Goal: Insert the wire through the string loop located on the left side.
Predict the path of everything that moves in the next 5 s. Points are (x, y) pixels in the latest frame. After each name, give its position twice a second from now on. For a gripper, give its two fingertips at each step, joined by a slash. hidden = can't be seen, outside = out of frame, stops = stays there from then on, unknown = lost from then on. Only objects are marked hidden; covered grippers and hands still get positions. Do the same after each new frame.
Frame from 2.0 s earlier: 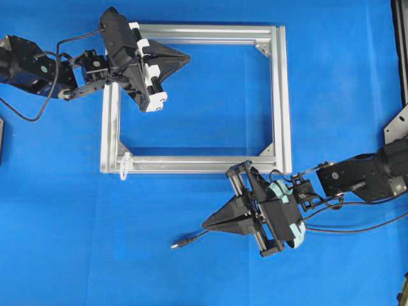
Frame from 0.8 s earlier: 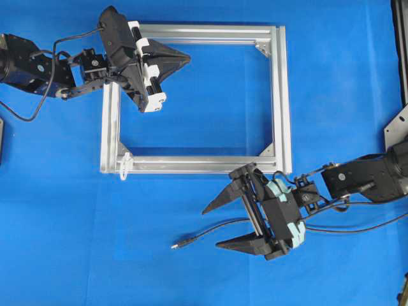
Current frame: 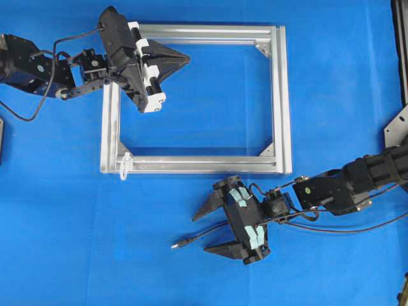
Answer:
black wire with plug: (290, 225) (290, 225) (290, 223) (290, 219) (291, 216) (291, 216) (291, 216) (291, 209) (291, 189) (291, 178) (282, 181)
robot's right gripper: (205, 257)/(193, 220) (199, 236)/(199, 235) (202, 234)/(201, 233) (206, 231)/(206, 230) (206, 230)/(206, 230) (207, 230)/(206, 229) (207, 230)/(206, 229) (206, 226)/(205, 226) (203, 172)/(203, 172) (203, 162)/(203, 161) (184, 165)/(184, 164)

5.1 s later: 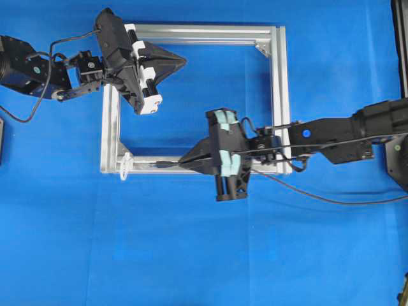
black wire with plug: (279, 182) (270, 189) (270, 189) (270, 189) (270, 189) (269, 189) (263, 188) (256, 190) (251, 193) stops
robot's left gripper: (180, 64)/(181, 66) (180, 63)/(180, 66) (180, 64)/(181, 67) (179, 65)/(180, 67) (180, 65)/(180, 67) (179, 64)/(180, 67) (179, 66)/(180, 68) (180, 68)/(181, 71) (180, 68)/(181, 71) (153, 77)/(154, 80) (102, 90)/(103, 93)
robot's right gripper: (177, 165)/(177, 165) (159, 166)/(159, 165) (159, 166)/(159, 165) (159, 166)/(159, 165) (159, 166)/(159, 165) (159, 166)/(159, 165) (151, 167)/(151, 167) (129, 168)/(129, 167) (119, 169)/(119, 169) stops

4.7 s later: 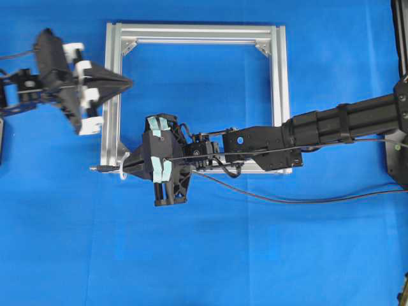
robot's left gripper: (122, 86)/(123, 88) (99, 93)/(100, 96) (91, 154)/(91, 157) (90, 160)/(89, 163) (93, 140)/(84, 184) (99, 145)/(91, 187) (105, 148)/(98, 189) (105, 148)/(97, 189) (100, 164)/(99, 173) (99, 166)/(98, 172) (97, 166)/(96, 172)
robot's right gripper: (118, 169)/(118, 169) (119, 169)/(119, 168) (119, 169)/(119, 168) (119, 168)/(119, 168) (119, 168)/(119, 167) (119, 167)/(119, 167) (119, 167)/(119, 167) (119, 168)/(119, 167) (119, 168)/(119, 167) (119, 169)/(119, 167) (129, 188)/(129, 149)

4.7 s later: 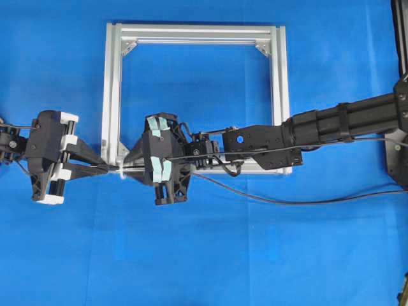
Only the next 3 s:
black wire with plug: (250, 196) (238, 195) (227, 195) (218, 196) (218, 197) (225, 198) (226, 198)
robot's left gripper: (99, 166)/(98, 172) (89, 166)/(87, 172) (56, 164)/(55, 170) (34, 163)/(34, 168) (35, 163)/(35, 169) (39, 150)/(34, 182) (42, 142)/(37, 179)
robot's right gripper: (119, 178)/(119, 157) (135, 187)/(135, 148) (144, 187)/(144, 147) stops

